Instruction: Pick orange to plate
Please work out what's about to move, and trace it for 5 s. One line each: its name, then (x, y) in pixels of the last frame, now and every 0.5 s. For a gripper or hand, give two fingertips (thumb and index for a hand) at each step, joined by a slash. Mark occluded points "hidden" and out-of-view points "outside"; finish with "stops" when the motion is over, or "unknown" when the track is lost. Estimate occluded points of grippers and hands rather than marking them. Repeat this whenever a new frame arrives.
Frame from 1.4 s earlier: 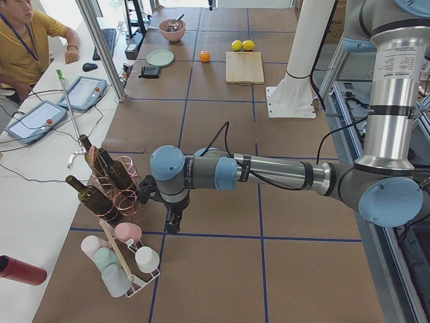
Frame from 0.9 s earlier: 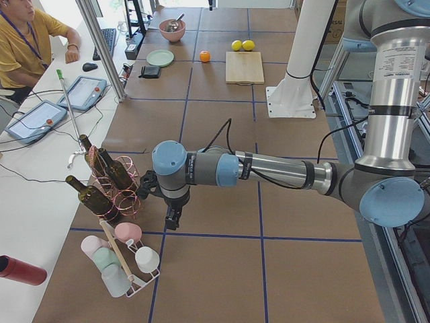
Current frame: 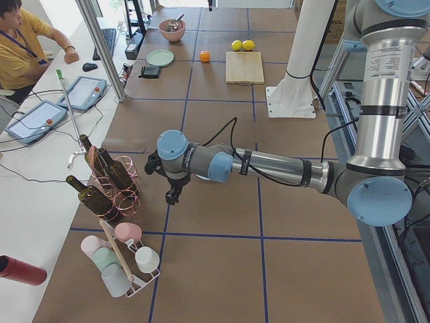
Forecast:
light blue plate: (209, 164) (209, 164) (209, 164) (209, 164) (209, 164) (209, 162) (210, 138) (211, 114) (212, 96) stops
robot's left gripper: (176, 201)/(188, 181) (192, 184)/(198, 167) (201, 183)/(205, 168) (203, 185)/(205, 174) (204, 185)/(206, 176) (205, 180)/(205, 178) (203, 138)/(203, 137) (204, 102)/(204, 101) (212, 107)/(212, 106) (215, 107)/(214, 105) (209, 101)/(208, 92)
robot's right gripper: (211, 12)/(211, 8) (211, 13)/(210, 9) (211, 13)/(210, 9) (211, 13)/(210, 9) (211, 13)/(210, 9) (211, 13)/(210, 9) (211, 13)/(210, 8) (211, 13)/(210, 9) (211, 13)/(210, 9) (210, 14)/(209, 9) (208, 30)/(207, 25)

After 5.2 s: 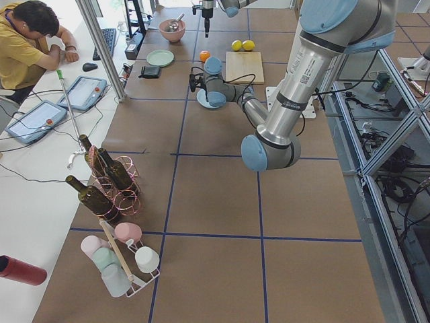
hand on the left: (52, 46)/(59, 48) (49, 47)/(55, 48) (46, 47)/(52, 47) (42, 44)/(48, 41) (39, 40)/(44, 36) (37, 38)/(42, 33) (36, 38)/(41, 33) (36, 37)/(41, 31) (39, 40)/(44, 37) (43, 45)/(49, 44) (46, 48)/(52, 48)
robot's left gripper: (208, 100)/(207, 91) (207, 100)/(207, 90) (207, 100)/(207, 91) (208, 101)/(207, 92) (208, 100)/(207, 91) (208, 98)/(207, 89) (205, 90)/(205, 79) (201, 88)/(200, 77) stops
robot's right gripper: (207, 38)/(207, 33) (202, 52)/(204, 46) (204, 56)/(205, 50) (205, 60)/(206, 54) (204, 62)/(205, 56) (204, 62)/(205, 57) (205, 78)/(208, 74) (206, 93)/(210, 89) (208, 97)/(212, 93) (208, 97)/(212, 92) (210, 88)/(213, 84)

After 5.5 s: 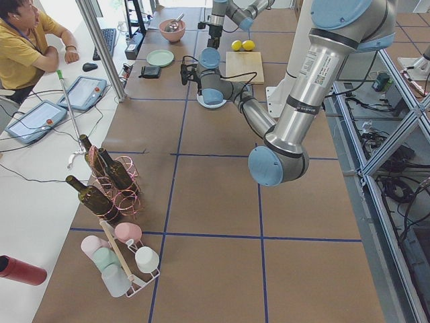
robot's left gripper: (199, 93)/(198, 82) (187, 117)/(190, 107) (173, 158)/(180, 147) (164, 196)/(173, 183) (171, 211)/(179, 193) (185, 216)/(192, 192) (190, 217)/(196, 194) (188, 220)/(194, 196) (179, 218)/(187, 195) (178, 216)/(187, 193) (176, 213)/(186, 191)
robot's right gripper: (209, 58)/(214, 56) (204, 29)/(207, 27) (205, 14)/(205, 10) (207, 3)/outside (208, 5)/outside (209, 6)/(208, 0) (210, 4)/outside (208, 5)/outside (208, 6)/(207, 1) stops

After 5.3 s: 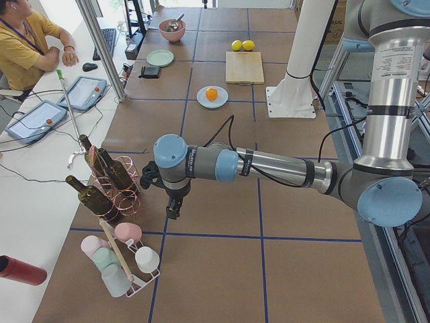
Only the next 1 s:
hand on the left: (50, 48)/(58, 50) (46, 47)/(54, 52) (42, 45)/(50, 53)

